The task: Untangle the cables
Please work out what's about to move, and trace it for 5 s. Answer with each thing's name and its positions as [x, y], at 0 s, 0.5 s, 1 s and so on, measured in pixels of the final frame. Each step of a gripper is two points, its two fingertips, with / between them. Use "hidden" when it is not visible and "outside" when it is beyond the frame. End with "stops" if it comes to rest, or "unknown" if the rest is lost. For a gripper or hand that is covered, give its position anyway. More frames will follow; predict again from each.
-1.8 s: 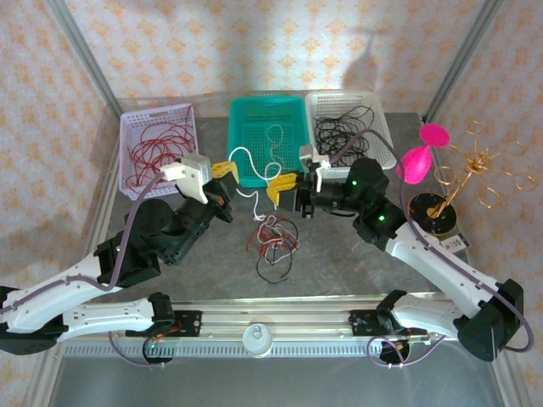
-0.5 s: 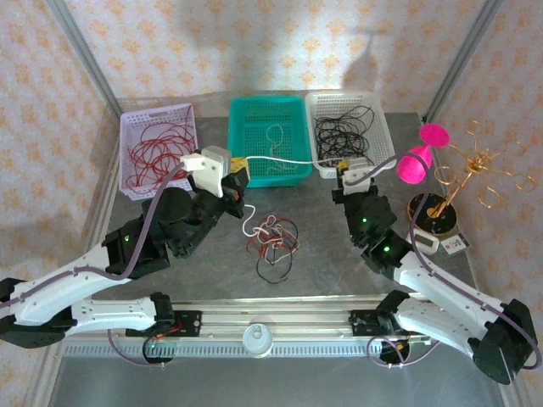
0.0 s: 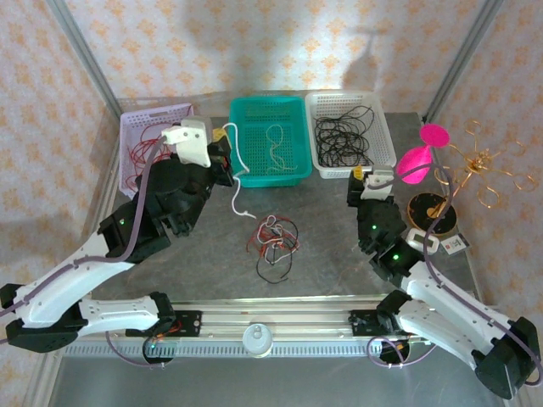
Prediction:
white cable: [239, 170] [238, 136] [261, 103] [263, 125] [266, 147] [264, 157] stops
robot's left gripper: [222, 131]/[222, 131] [220, 83]/[220, 83] [241, 55]/[241, 55] [260, 109]/[260, 109] [253, 125]/[265, 123] [242, 112]/[259, 109] [224, 196]/[241, 197] [223, 224]/[236, 224] [240, 234]/[250, 236] [253, 228]/[262, 230] [256, 226]/[265, 228]
robot's right gripper: [360, 167]/[376, 167] [337, 183]/[352, 181] [331, 192]/[344, 191] [320, 204]/[331, 203] [318, 207]/[329, 207] [312, 208]/[327, 207] [298, 205]/[313, 204] [297, 235]/[308, 234] [293, 237]/[304, 237] stops

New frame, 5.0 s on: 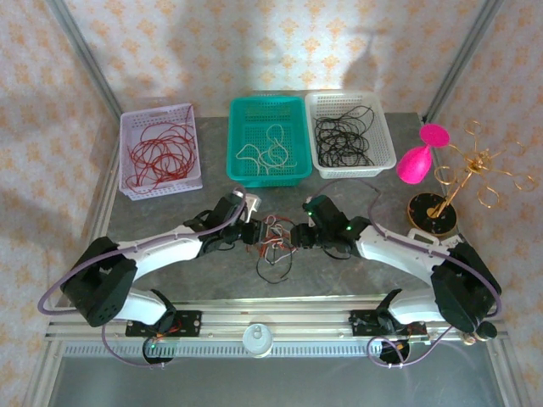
white cable: [271, 231] [272, 230] [270, 224] [267, 215] [264, 203] [255, 174] [247, 146] [256, 161] [270, 186] [275, 196] [276, 200]
robot's left gripper: [256, 226]/[266, 228] [262, 229]/[265, 230] [263, 213]/[263, 213] [261, 199]/[261, 199] [261, 191]/[261, 191] [257, 174]/[257, 174] [232, 116]/[232, 116] [259, 110]/[259, 110] [265, 157]/[265, 157] [268, 179]/[268, 179] [270, 183]/[270, 183]
robot's right gripper: [294, 237]/[304, 237] [295, 236]/[305, 236] [288, 217]/[298, 216] [275, 201]/[286, 198] [257, 230]/[264, 219] [255, 221]/[261, 216] [270, 232]/[276, 230] [277, 212]/[287, 207] [293, 172]/[301, 162] [280, 167]/[286, 156] [290, 148]/[290, 148]

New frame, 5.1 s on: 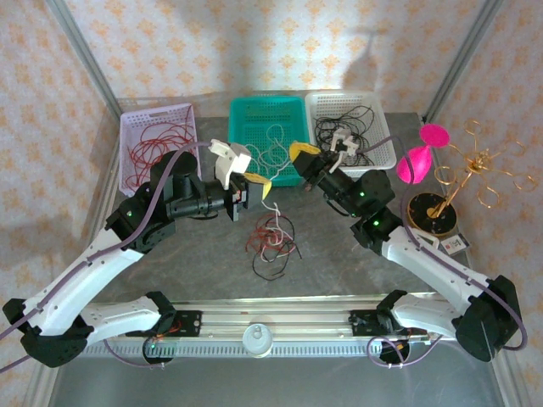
white cable: [275, 200] [278, 199] [288, 158] [284, 157] [279, 155] [275, 154] [274, 165] [267, 172] [266, 157] [268, 141] [270, 153]
robot's left gripper: [270, 183]/[270, 183] [269, 190]/[269, 190] [267, 192]/[272, 196] [262, 161]/[281, 172] [280, 158]/[291, 164] [281, 153]/[281, 153] [275, 167]/[275, 167] [271, 160]/[271, 160] [268, 133]/[268, 133] [269, 91]/[269, 91] [273, 129]/[273, 129]
robot's right gripper: [293, 146]/[293, 146] [317, 135]/[318, 135] [321, 111]/[321, 111] [311, 109]/[311, 109] [307, 104]/[307, 105] [306, 102]/[306, 102] [311, 99]/[313, 102] [330, 115]/[338, 123] [325, 167]/[336, 171] [330, 186]/[341, 191] [329, 210]/[340, 215]

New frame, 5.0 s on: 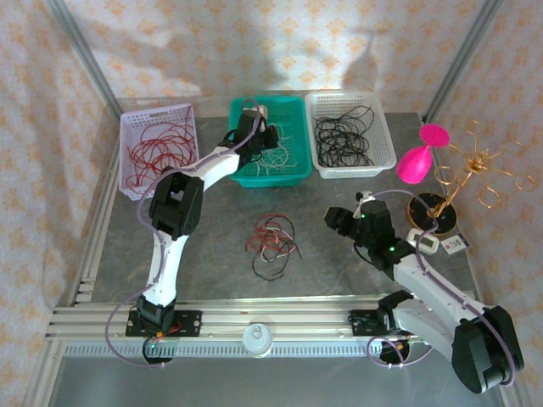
thin white cable: [275, 244] [275, 244] [275, 244] [275, 244] [275, 244] [276, 244] [274, 243] [271, 242] [272, 245] [274, 246] [264, 240]
red cable: [268, 235] [268, 235] [268, 235] [268, 235] [268, 235] [269, 234] [269, 231] [267, 228] [266, 232] [268, 229] [267, 213]
robot's left gripper: [272, 132]/[273, 132] [254, 137]/[269, 135] [233, 200]/[250, 202] [244, 241]/[259, 244] [254, 246]/[265, 250] [262, 242]/[263, 242] [261, 230]/[261, 230] [262, 213]/[262, 213] [264, 214]/[264, 214] [264, 207]/[264, 207] [259, 176]/[259, 176]
robot's right gripper: [328, 212]/[339, 216] [309, 222]/[319, 224] [309, 220]/[320, 221] [309, 221]/[319, 222] [312, 225]/[322, 226] [312, 224]/[322, 225] [301, 217]/[310, 216] [283, 216]/[291, 209] [264, 206]/[273, 198] [266, 214]/[274, 208] [284, 223]/[293, 220]

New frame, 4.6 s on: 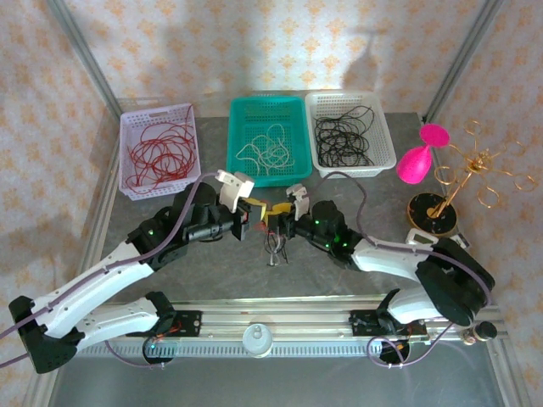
thin white cable: [274, 247] [263, 240] [251, 232] stops
red cable: [268, 228] [267, 211] [266, 193] [272, 202] [274, 204] [278, 217] [280, 209] [283, 203] [277, 177] stops
black cable: [275, 243] [268, 246] [261, 248] stops
robot's left gripper: [264, 206]/[264, 206] [256, 171]/[256, 171] [251, 150]/[251, 150] [259, 157]/[259, 157] [264, 164]/[264, 164] [268, 175]/[268, 175] [268, 174]/[268, 174] [264, 147]/[264, 147] [262, 140]/[262, 140] [257, 126]/[257, 126] [261, 123]/[261, 123]
robot's right gripper: [266, 214]/[274, 208] [286, 224]/[295, 221] [302, 224]/[314, 222] [289, 200]/[303, 188] [270, 194]/[282, 180] [268, 165]/[278, 158] [257, 172]/[266, 168] [286, 191]/[288, 191] [301, 202]/[305, 202] [320, 203]/[337, 204] [338, 206]/[356, 211]

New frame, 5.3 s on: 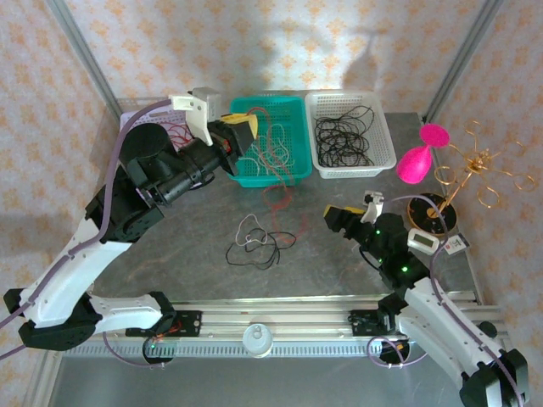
red cable: [276, 176] [275, 176] [273, 177] [260, 180] [265, 174] [270, 169] [273, 165] [268, 165] [263, 165] [242, 164] [198, 131]
robot's left gripper: [253, 117]/[253, 117] [251, 115]/[251, 115] [253, 116]/[253, 116] [252, 118]/[252, 118] [252, 119]/[252, 119] [243, 114]/[243, 114] [217, 93]/[217, 93] [218, 86]/[218, 86] [236, 103]/[236, 103] [230, 100]/[230, 100] [158, 39]/[158, 39]
robot's right gripper: [328, 207]/[345, 209] [308, 201]/[320, 203] [292, 197]/[300, 200] [286, 192]/[295, 197] [279, 193]/[284, 197] [291, 201]/[291, 201] [330, 211]/[330, 211] [341, 211]/[342, 212] [304, 179]/[315, 172] [269, 181]/[280, 169] [280, 207]/[291, 198]

